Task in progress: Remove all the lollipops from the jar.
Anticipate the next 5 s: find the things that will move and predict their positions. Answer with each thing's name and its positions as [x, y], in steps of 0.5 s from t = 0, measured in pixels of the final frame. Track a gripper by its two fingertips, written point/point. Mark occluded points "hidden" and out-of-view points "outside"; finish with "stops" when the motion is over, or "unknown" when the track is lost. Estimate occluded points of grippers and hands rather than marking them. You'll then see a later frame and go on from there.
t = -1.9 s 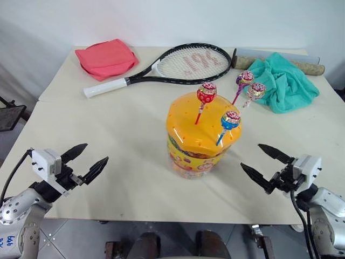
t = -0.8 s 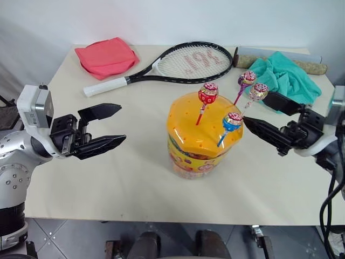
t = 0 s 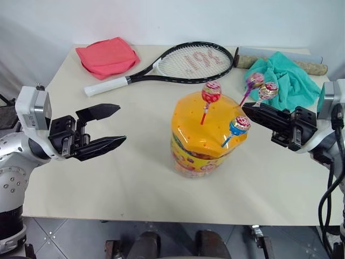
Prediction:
white lollipop: [266, 94] [323, 75] [306, 114] [288, 153] [292, 154] [296, 155] [292, 152] [293, 152] [294, 153] hidden hidden
purple lollipop: [253, 85] [254, 83] [249, 82] [244, 81] [252, 77] [263, 72] [312, 103] [319, 150] [315, 154] hidden hidden
blue lollipop: [238, 128] [237, 123] [232, 122] [227, 122] [232, 124] [237, 127] [229, 124] [229, 123] [233, 123] [241, 124] [234, 124]
red lollipop: [210, 97] [216, 94] [209, 94] [202, 94] [208, 95] [214, 96] [206, 95] [206, 94] [210, 94] [219, 94] [213, 94]
left gripper: [120, 107]/[127, 137] [128, 103]/[133, 135] [121, 105]/[127, 137] [113, 108]/[122, 138] [110, 109]/[120, 137] [112, 105]/[121, 134] [129, 122]/[132, 157] [136, 132]/[136, 168] [127, 122]/[129, 158] [126, 120]/[126, 153] [130, 116]/[130, 150]
right gripper: [244, 104]/[241, 107] [299, 85]/[296, 87] [302, 98]/[295, 109] [305, 112]/[293, 131] [269, 89]/[263, 102] [244, 77]/[241, 80] [299, 106]/[297, 108] [315, 149]/[310, 152] [311, 134]/[296, 150] [256, 121]/[253, 153] [239, 124]/[235, 142]

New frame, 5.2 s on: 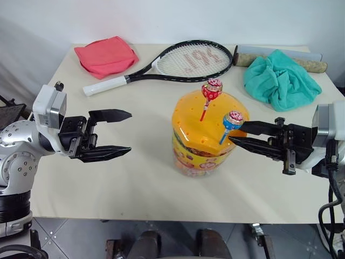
white lollipop: hidden [299, 157] [299, 157] [298, 157] [294, 157] [291, 158] [289, 159] [290, 160] [288, 159] [290, 160] [290, 160]
blue lollipop: [232, 124] [236, 122] [252, 107] [304, 56] [304, 94] [304, 131] [306, 155] stops
red lollipop: [211, 94] [215, 92] [218, 94] [219, 94] [217, 94] [215, 93] [217, 92] [220, 93] [215, 89] [279, 87] [332, 97]
left gripper: [132, 115]/[132, 148] [132, 115]/[132, 148] [132, 114]/[132, 147] [133, 113]/[133, 146] [134, 114]/[135, 148] [134, 116]/[136, 150] [131, 115]/[134, 147] [126, 117]/[129, 147] [130, 117]/[133, 148] [140, 120]/[141, 153] [148, 124]/[148, 158]
right gripper: [233, 126]/[228, 138] [229, 129]/[225, 140] [231, 113]/[230, 127] [275, 67]/[272, 71] [294, 86]/[285, 95] [312, 105]/[298, 119] [300, 100]/[290, 122] [225, 97]/[222, 128] [206, 102]/[203, 110] [272, 100]/[269, 105] [324, 99]/[322, 101]

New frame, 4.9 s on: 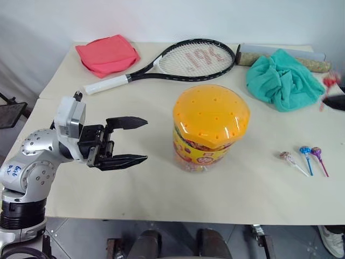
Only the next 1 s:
red lollipop: [329, 86] [342, 141] [325, 158]
right gripper: [324, 99]/[322, 101] outside [329, 166]/[327, 168]

